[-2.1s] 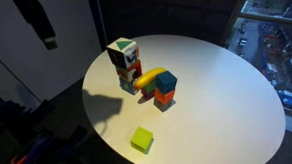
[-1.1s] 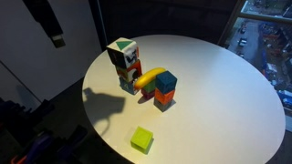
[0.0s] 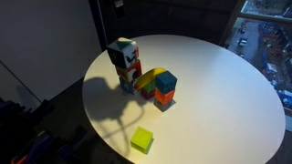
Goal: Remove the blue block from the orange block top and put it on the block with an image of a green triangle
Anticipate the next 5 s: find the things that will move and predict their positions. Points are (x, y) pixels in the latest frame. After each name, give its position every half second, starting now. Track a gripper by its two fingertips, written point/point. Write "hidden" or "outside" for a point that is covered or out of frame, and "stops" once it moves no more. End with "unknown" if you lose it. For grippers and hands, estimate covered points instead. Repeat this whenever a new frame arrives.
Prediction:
gripper: (120, 19)/(108, 8) (139, 22)/(124, 13) (150, 35)/(133, 25) (161, 52)/(143, 39) (169, 62)/(150, 47) (172, 66)/(153, 51) (172, 66)/(153, 51) (172, 75)/(154, 60) (175, 78)/(157, 65) (176, 82)/(159, 68) (178, 86)/(161, 72)

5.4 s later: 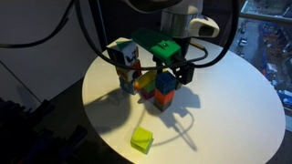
blue block: (166, 82) (167, 83) (169, 82) (170, 80) (166, 81) (154, 85) (139, 88) (127, 88) (123, 77) (119, 66) (119, 54)
gripper: (177, 89)/(160, 74) (173, 90)/(162, 80) (172, 89)/(163, 81) (174, 85)/(165, 77) (172, 87)/(161, 79) (160, 90)/(149, 82) (145, 96)/(134, 87) (130, 96)/(119, 88) (123, 88)/(112, 82) (125, 73)/(113, 68) (122, 54)/(109, 50)

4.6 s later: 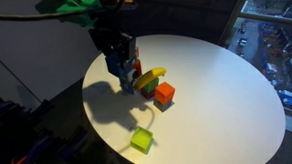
blue block: (118, 64) (119, 51) (120, 38) (121, 27) (124, 29) (124, 30) (125, 30) (126, 32) (126, 33) stops
gripper: (125, 70)/(113, 65) (122, 49)/(109, 45) (124, 31)/(113, 28) (126, 29)/(115, 27) (128, 31)/(118, 29) (129, 33)/(118, 30) (130, 32)/(120, 30) (131, 34)/(121, 32) (131, 36)/(121, 34) (133, 35)/(118, 31) (134, 34)/(117, 30)

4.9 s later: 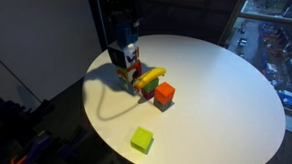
gripper: (134, 34)/(117, 30) (135, 32)/(118, 28) (134, 29)/(117, 25) (135, 23)/(117, 19) (131, 16)/(113, 12) (119, 10)/(99, 6) outside outside outside outside outside

